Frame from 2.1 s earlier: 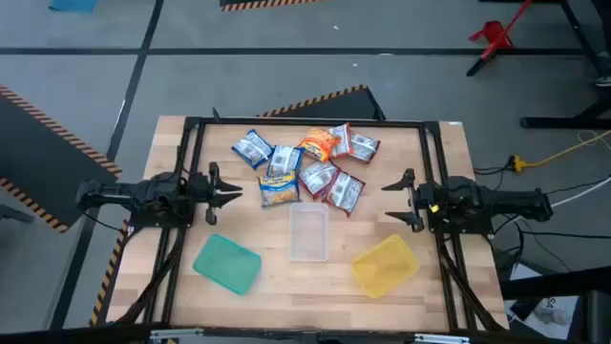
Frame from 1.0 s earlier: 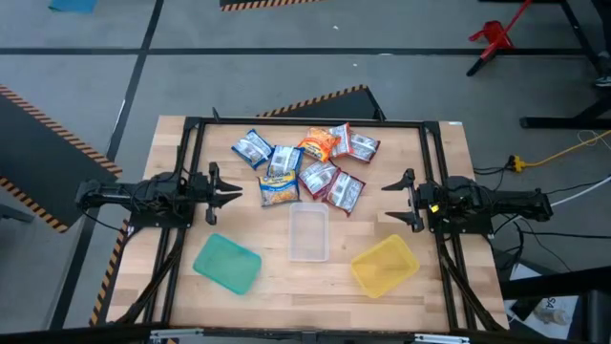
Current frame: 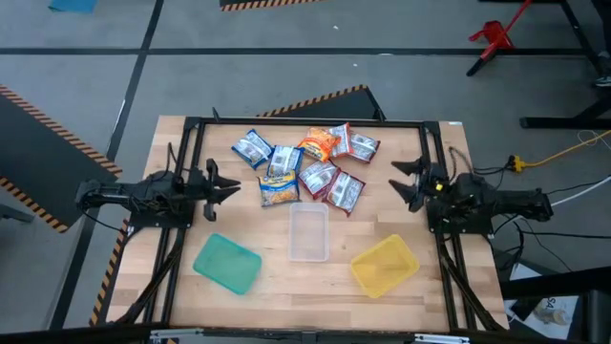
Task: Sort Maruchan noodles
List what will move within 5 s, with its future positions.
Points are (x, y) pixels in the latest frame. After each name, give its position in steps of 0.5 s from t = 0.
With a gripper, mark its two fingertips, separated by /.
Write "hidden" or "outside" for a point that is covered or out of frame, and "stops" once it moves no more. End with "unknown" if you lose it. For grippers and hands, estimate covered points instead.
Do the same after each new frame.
orange noodle packet: (319, 144) (319, 144) (319, 144) (319, 144) (319, 144) (318, 144) (317, 144) (315, 144) (318, 143) (324, 152) (327, 182)
robot's left gripper: (240, 182)/(239, 186) (232, 174)/(231, 178) (228, 171)/(227, 175) stops
robot's right gripper: (388, 179)/(392, 162) (394, 140)/(413, 126) (349, 137)/(366, 128) (349, 131)/(364, 130) (329, 136)/(344, 133) (324, 140)/(339, 137) (325, 142)/(334, 140) (329, 141)/(330, 141) (325, 136)/(325, 136) (328, 137)/(328, 137) (326, 182)/(326, 182)

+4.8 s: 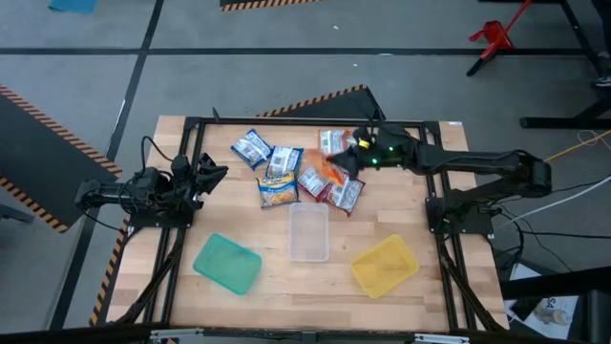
orange noodle packet: (326, 168) (328, 202) (328, 227) (321, 236) (322, 238) (320, 239) (319, 242) (318, 237) (317, 232) (315, 227) (314, 224)
robot's right gripper: (326, 161)/(326, 161) (329, 204)/(329, 204) (330, 219)/(330, 219) (321, 228)/(321, 228) (320, 231)/(320, 231) (318, 235)/(318, 235) (315, 238)/(315, 238) (313, 231)/(313, 231) (314, 215)/(314, 215) (317, 208)/(317, 208) (314, 198)/(314, 198)

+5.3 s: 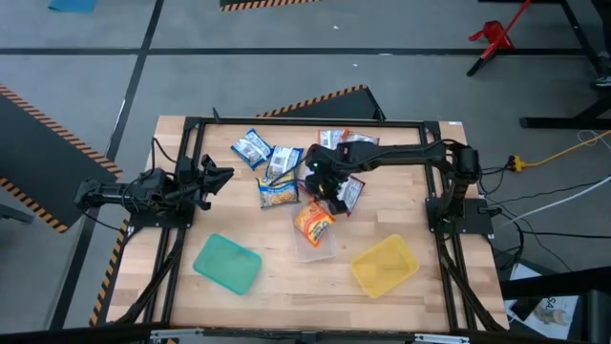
orange noodle packet: (314, 223) (313, 232) (310, 232) (308, 232) (308, 231) (307, 230) (306, 233) (306, 232) (307, 229) (307, 226) (304, 224)
robot's right gripper: (315, 204)/(315, 204) (315, 212)/(315, 212) (306, 212)/(306, 211) (302, 218)/(295, 209) (322, 222)/(326, 207) (317, 223)/(323, 210) (312, 228)/(317, 215) (315, 224)/(316, 220) (313, 216)/(313, 216) (319, 223)/(319, 223) (307, 213)/(307, 213)

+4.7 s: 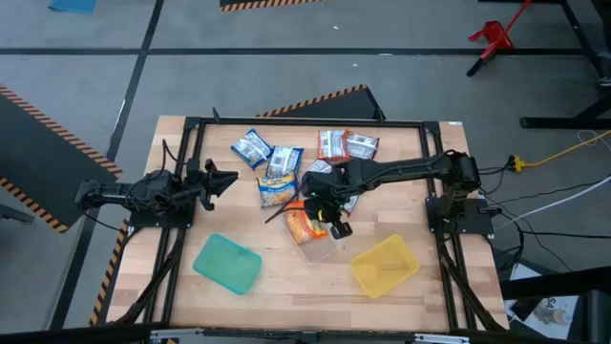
orange noodle packet: (305, 223) (303, 225) (309, 229) (312, 233) (315, 236) (314, 234) (311, 229) (308, 230) stops
robot's right gripper: (318, 222)/(318, 222) (302, 216)/(302, 216) (309, 222)/(309, 222) (303, 217)/(303, 217) (306, 222)/(306, 222) (301, 213)/(301, 213) (317, 205)/(317, 205) (333, 199)/(333, 199) (326, 225)/(326, 225) (340, 204)/(340, 203) (358, 178)/(365, 164)

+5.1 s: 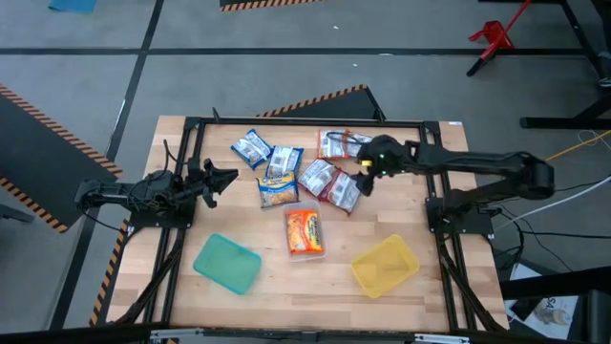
dark red noodle packet: (345, 192) (345, 192) (346, 193) (348, 193) (346, 195) (344, 197) (343, 197) (342, 197) (342, 196) (343, 198) (348, 207)
robot's right gripper: (349, 176)/(356, 163) (340, 172)/(348, 161) (337, 175)/(345, 165) (343, 176)/(345, 173) (340, 172)/(340, 172) (361, 187)/(363, 181) (362, 199)/(364, 178) (360, 197)/(361, 186) (360, 188)/(360, 188) (362, 191)/(362, 191) (363, 203)/(363, 203)

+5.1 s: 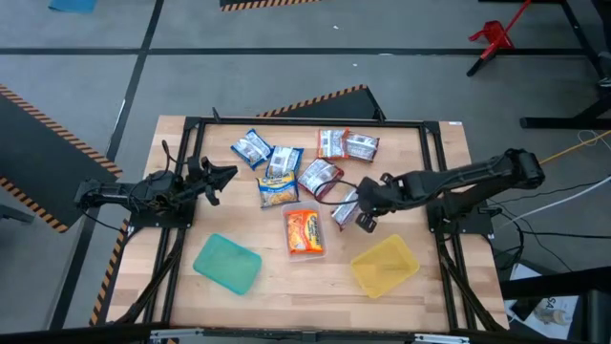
robot's right gripper: (363, 204)/(363, 204) (360, 192)/(360, 192) (362, 192)/(362, 192) (363, 199)/(364, 197) (369, 203)/(361, 183) (365, 206)/(354, 189) (360, 207)/(350, 193) (356, 203)/(353, 199) (357, 200)/(357, 200) (360, 196)/(360, 196) (360, 202)/(360, 202)

